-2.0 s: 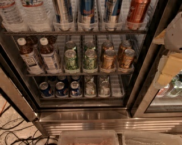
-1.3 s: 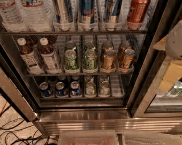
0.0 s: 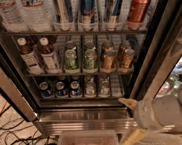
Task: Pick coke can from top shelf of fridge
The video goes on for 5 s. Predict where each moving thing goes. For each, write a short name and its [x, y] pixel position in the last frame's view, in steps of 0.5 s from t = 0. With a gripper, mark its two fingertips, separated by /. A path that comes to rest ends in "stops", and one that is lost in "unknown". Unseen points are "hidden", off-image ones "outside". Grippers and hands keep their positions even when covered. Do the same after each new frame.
robot gripper: [121, 144]/[119, 100] [97, 144]/[94, 97] [78, 143]/[82, 89] [67, 135]/[81, 82] [63, 125]/[83, 76] [63, 113]/[86, 70] [70, 94]/[94, 57] [76, 84]/[104, 48] [74, 77]/[110, 41] [72, 69]/[112, 36] [76, 65]/[120, 35]

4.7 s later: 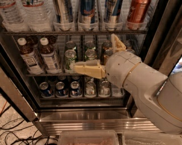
robot gripper: [71, 67]/[113, 35] [79, 64]/[124, 35] [87, 62]/[134, 36] [94, 59]/[144, 35] [100, 54]/[152, 33] [102, 53]/[154, 35] [107, 51]/[160, 40] [111, 47]/[166, 40] [113, 43]/[168, 36] [113, 40]/[168, 33] [116, 35]/[170, 28]

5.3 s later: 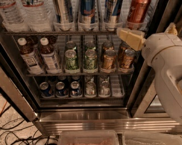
robot gripper: [118, 31]/[172, 24] [120, 30]/[169, 23] [127, 27]/[160, 22] [127, 26]/[159, 22] [127, 26]/[158, 21] [126, 25]/[156, 20] [124, 22]/[150, 18] [125, 19]/[149, 15] [129, 15]/[153, 12] [128, 15]/[150, 12] [127, 14]/[150, 10]

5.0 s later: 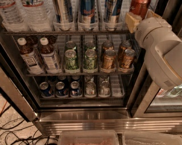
red coke can: [138, 12] [138, 11] [137, 11] [137, 11] [138, 11] [139, 11] [140, 12] [140, 9] [140, 5] [141, 5] [142, 13]
robot gripper: [127, 14]/[150, 10] [126, 11]/[149, 7] [125, 10]/[148, 6] [125, 10]/[148, 6] [126, 10]/[148, 7] [126, 11]/[149, 7] [127, 12]/[150, 8] [127, 9]/[151, 5] [128, 4]/[153, 2] [128, 4]/[155, 2] [128, 12]/[157, 7]

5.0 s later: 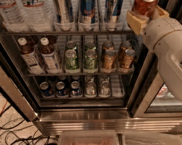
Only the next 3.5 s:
red coke can: [142, 13] [142, 12] [137, 12] [131, 12] [126, 15] [121, 21] [117, 26] [87, 49]
robot gripper: [128, 12]/[157, 7] [128, 12]/[157, 6] [124, 12]/[151, 5] [118, 13]/[144, 3] [113, 18]/[138, 7] [109, 25]/[133, 14] [104, 33]/[128, 21] [77, 58]/[96, 42]

